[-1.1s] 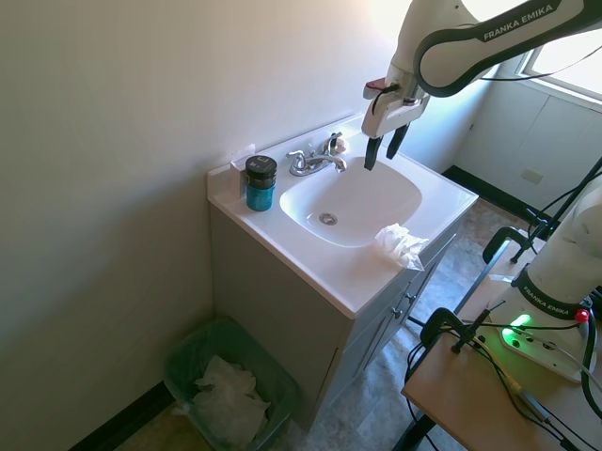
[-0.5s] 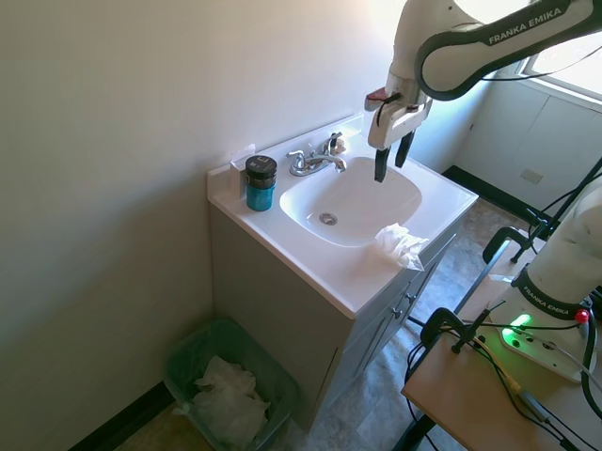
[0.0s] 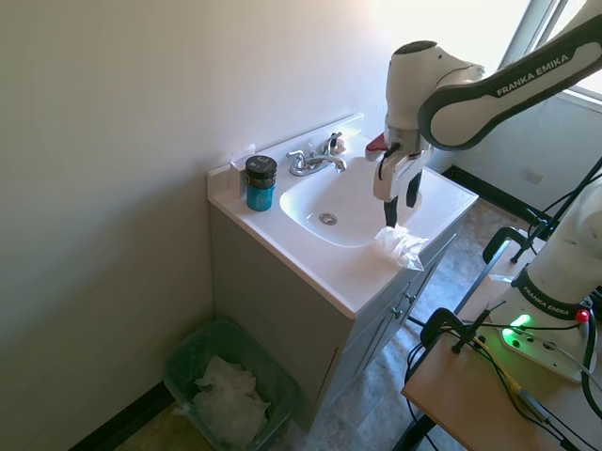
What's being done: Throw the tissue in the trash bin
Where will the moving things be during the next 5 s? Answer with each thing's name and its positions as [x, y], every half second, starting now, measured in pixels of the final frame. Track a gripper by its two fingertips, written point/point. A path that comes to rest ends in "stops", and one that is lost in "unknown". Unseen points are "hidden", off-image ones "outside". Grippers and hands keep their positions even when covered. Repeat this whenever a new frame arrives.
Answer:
crumpled white tissue: [401, 246] [401, 246] [401, 246] [404, 244] [388, 235] [330, 235] [270, 257] [251, 274] [251, 286] [243, 337] [233, 387]
gripper: [409, 202]/[392, 222] [408, 224]/[391, 244] [406, 230]/[391, 248] [402, 233]/[394, 243] [388, 231]/[387, 232] [328, 215]/[328, 215] [252, 249]/[252, 249] [245, 260]/[245, 260] [246, 266]/[246, 266] [251, 270]/[243, 279] [251, 247]/[232, 266]

